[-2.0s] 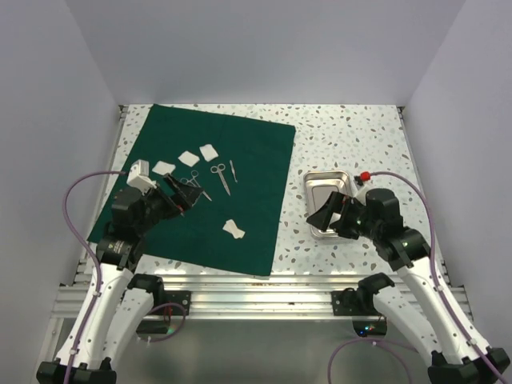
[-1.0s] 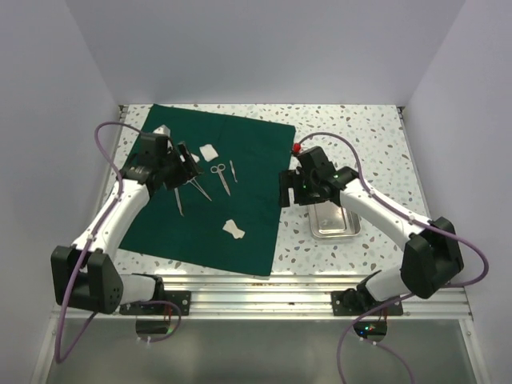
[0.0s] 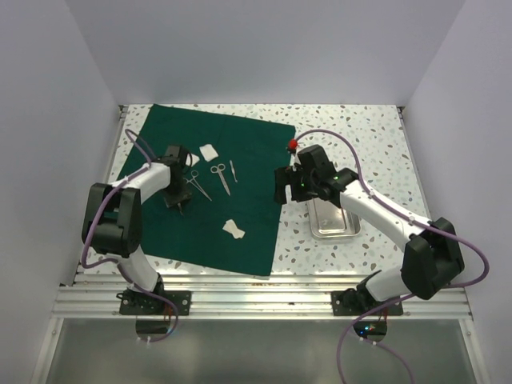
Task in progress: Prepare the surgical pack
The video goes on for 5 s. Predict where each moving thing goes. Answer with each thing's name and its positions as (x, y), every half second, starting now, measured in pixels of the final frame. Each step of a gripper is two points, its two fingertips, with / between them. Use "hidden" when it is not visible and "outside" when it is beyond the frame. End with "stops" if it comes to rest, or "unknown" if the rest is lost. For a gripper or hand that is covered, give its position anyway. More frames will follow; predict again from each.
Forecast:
long steel tweezers: (178, 201) (200, 206) (221, 212) (231, 213) hidden (331, 198) (335, 200) (335, 200) (335, 200) (335, 200) hidden
steel ring-handled forceps: (197, 186) hidden hidden hidden (197, 186) (197, 186) (197, 186) (197, 186) (199, 187) (204, 190) (208, 199)
robot's left gripper: (176, 207)/(184, 204) (185, 201)/(185, 201) (223, 219)/(223, 219) (234, 220)/(234, 220) (221, 201)/(238, 198) (199, 186)/(215, 178) (194, 191)/(208, 183) (201, 194)/(208, 189) (203, 193)/(204, 193) (206, 199)/(207, 199) (208, 211)/(209, 211)
robot's right gripper: (275, 199)/(298, 194) (267, 201)/(288, 197) (238, 198)/(253, 199) (232, 209)/(240, 210) (276, 192)/(276, 192) (329, 186)/(329, 186) (325, 194)/(336, 191) (310, 190)/(321, 186) (303, 191)/(314, 187) (256, 183)/(268, 185) (209, 200)/(220, 204)

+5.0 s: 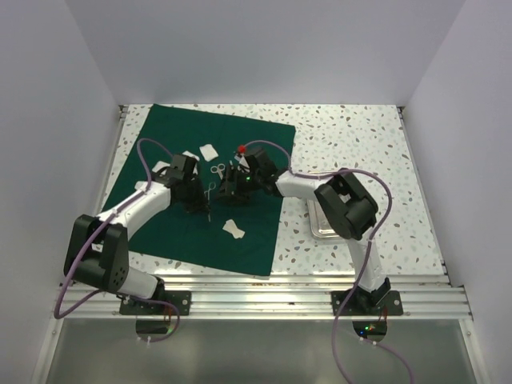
steel ring-handled forceps: (208, 198) (209, 204) (289, 176) (330, 195) (338, 201) stops
short steel tweezers: (234, 171) hidden (234, 171) (234, 171) (234, 171) (234, 171) (237, 178) (244, 199) (250, 205) hidden (326, 205)
robot's left gripper: (208, 209)/(209, 209) (210, 213)/(211, 213) (210, 186)/(225, 181) (219, 182)/(235, 175) (225, 178)/(237, 173) (234, 176)/(235, 176) (235, 187)/(235, 187) (243, 206)/(243, 206) (251, 208)/(253, 208) (229, 197)/(243, 196) (216, 178)/(231, 175)
robot's right gripper: (214, 199)/(224, 203) (203, 202)/(203, 202) (280, 172)/(280, 172) (334, 185)/(334, 184) (331, 191)/(341, 188) (326, 186)/(337, 183) (281, 187)/(298, 187) (251, 185)/(263, 189) (244, 197)/(244, 197) (317, 183)/(317, 183) (322, 196)/(332, 192)

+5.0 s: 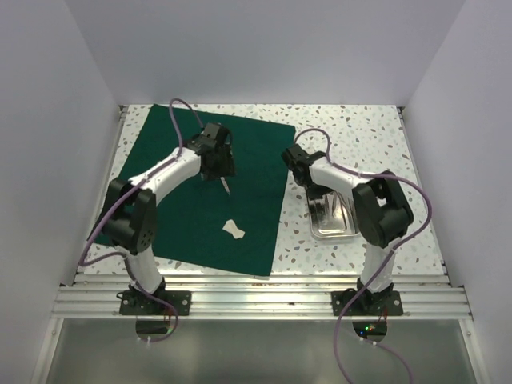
steel scissors: (222, 178) (222, 178) (222, 178) (222, 179) (227, 182) (228, 183) (228, 183) (229, 181) (230, 183) stops
robot's left gripper: (215, 178)/(231, 175) (212, 181)/(224, 179) (217, 182)/(227, 180) (224, 180)/(224, 180) (226, 191)/(226, 191) (220, 178)/(228, 176) (217, 172)/(222, 171) (218, 173)/(219, 172) (219, 174)/(219, 174) (220, 173)/(220, 173) (218, 186)/(232, 183)
robot's right gripper: (323, 196)/(332, 192) (316, 188)/(329, 184) (310, 189)/(324, 185) (304, 191)/(318, 187) (266, 187)/(280, 188) (261, 190)/(275, 191) (271, 189)/(286, 189) (271, 189)/(286, 189) (258, 187)/(271, 188) (240, 185)/(251, 186) (260, 181)/(275, 181)

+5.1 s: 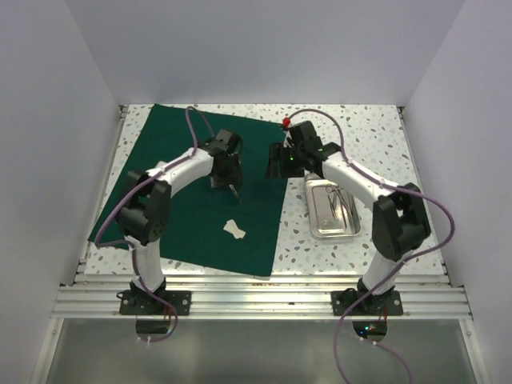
steel scissors: (230, 185) (230, 185) (233, 187) (232, 192) (233, 194) (233, 195) (233, 196) (242, 196) (286, 202) (323, 208) (323, 209)
robot's left gripper: (225, 188)/(239, 185) (230, 197)/(243, 194) (235, 196)/(236, 196) (234, 200)/(235, 200) (234, 204)/(235, 204) (234, 205)/(235, 205) (234, 206)/(235, 206) (218, 198)/(233, 194) (211, 219)/(224, 215) (223, 229)/(230, 226) (232, 240)/(236, 238)
robot's right gripper: (267, 176)/(282, 176) (281, 187)/(297, 186) (280, 186)/(296, 185) (262, 186)/(275, 188) (250, 186)/(259, 189) (235, 191)/(243, 194) (226, 192)/(232, 194) (240, 189)/(240, 189) (320, 185)/(320, 185) (318, 204)/(333, 200) (312, 194)/(329, 191)

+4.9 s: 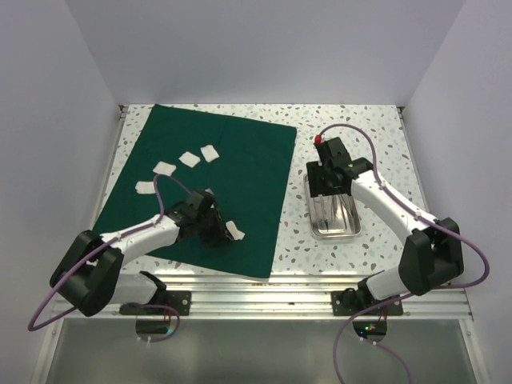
white adhesive strip: (234, 230) (235, 230) (236, 229) (233, 225) (234, 219) (236, 216) (239, 217) (240, 217) (241, 216) (242, 215) hidden
robot's left gripper: (229, 241)/(233, 238) (235, 241)/(239, 238) (238, 239)/(239, 238) (237, 235)/(237, 235) (236, 227)/(236, 227) (238, 227)/(238, 227) (242, 227)/(242, 227) (242, 228)/(242, 228) (242, 227)/(242, 227) (235, 227)/(244, 225) (227, 231)/(241, 228)
robot's right gripper: (314, 193)/(331, 191) (311, 197)/(328, 194) (308, 198)/(325, 195) (293, 204)/(309, 200) (255, 214)/(271, 213) (240, 207)/(250, 211) (232, 214)/(241, 218) (230, 211)/(234, 214) (233, 215)/(235, 216) (242, 215)/(242, 215) (316, 196)/(316, 196)

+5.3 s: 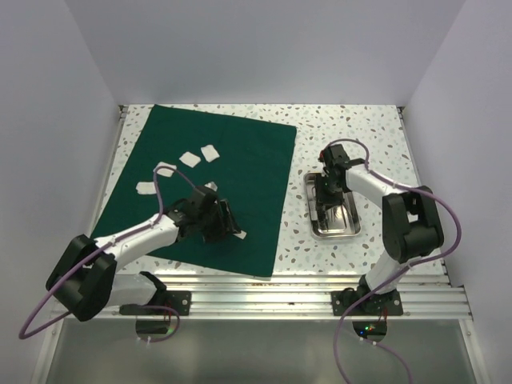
white adhesive strip: (236, 232) (236, 232) (238, 231) (239, 230) (238, 230) (238, 230) (239, 230) (239, 230) (238, 231) (309, 181) (323, 204)
robot's left gripper: (225, 236)/(240, 230) (223, 234)/(235, 228) (227, 229)/(233, 225) (230, 225)/(230, 225) (229, 221)/(229, 221) (229, 230)/(230, 229) (232, 228)/(232, 228) (234, 228)/(234, 228) (219, 228)/(224, 225) (205, 217)/(218, 211) (206, 218)/(220, 213)
robot's right gripper: (317, 208)/(325, 208) (307, 199)/(318, 198) (298, 205)/(309, 204) (286, 209)/(296, 207) (266, 221)/(277, 218) (250, 229)/(261, 228) (241, 232)/(251, 232) (237, 233)/(244, 234) (244, 235)/(244, 235) (306, 187)/(306, 187) (324, 211)/(324, 211)

